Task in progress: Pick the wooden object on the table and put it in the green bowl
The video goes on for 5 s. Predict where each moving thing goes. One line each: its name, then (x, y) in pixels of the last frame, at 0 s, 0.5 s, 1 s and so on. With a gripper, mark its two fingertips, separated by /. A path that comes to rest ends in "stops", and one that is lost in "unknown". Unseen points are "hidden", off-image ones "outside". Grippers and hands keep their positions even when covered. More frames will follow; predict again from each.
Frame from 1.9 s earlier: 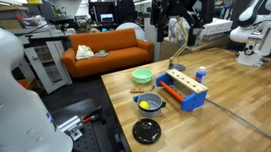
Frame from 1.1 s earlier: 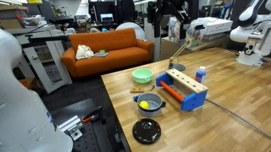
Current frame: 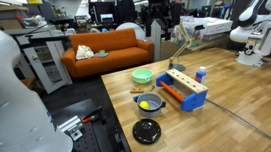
gripper: (169, 40)/(150, 37) (156, 37)/(140, 34) (156, 37)/(140, 34) (150, 41)/(138, 36) (146, 42)/(135, 37) (147, 45)/(137, 40) (146, 57)/(139, 52) (146, 56)/(139, 51) (145, 58)/(138, 52) (141, 67)/(135, 61) (141, 67)/(136, 61)

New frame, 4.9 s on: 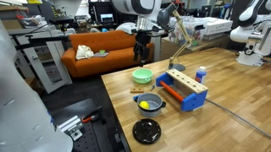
gripper: (141, 67)/(136, 61) (138, 68)/(136, 61) (137, 75)/(135, 68) (138, 74)/(136, 67) (137, 77)/(136, 71) (134, 89)/(133, 83) (134, 88)/(134, 83) (133, 91)/(133, 85) (135, 91)/(134, 85) (136, 92)/(135, 87) (136, 90)/(136, 87)

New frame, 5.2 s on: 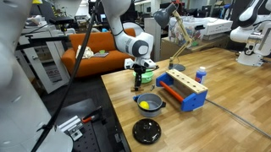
small wooden block with holes: (137, 89) (136, 84) (136, 74) (138, 67) (140, 64) (144, 67) (144, 74) (143, 77) stops
gripper: (136, 90)/(136, 87) (136, 86)/(135, 83) (135, 75)/(134, 73) (139, 68)/(137, 67) (139, 64)/(137, 63) (145, 68)/(142, 67) (144, 75)/(142, 74) (145, 75)/(140, 74) (147, 72)/(142, 71) (144, 66)/(139, 66) (135, 68)/(130, 67)

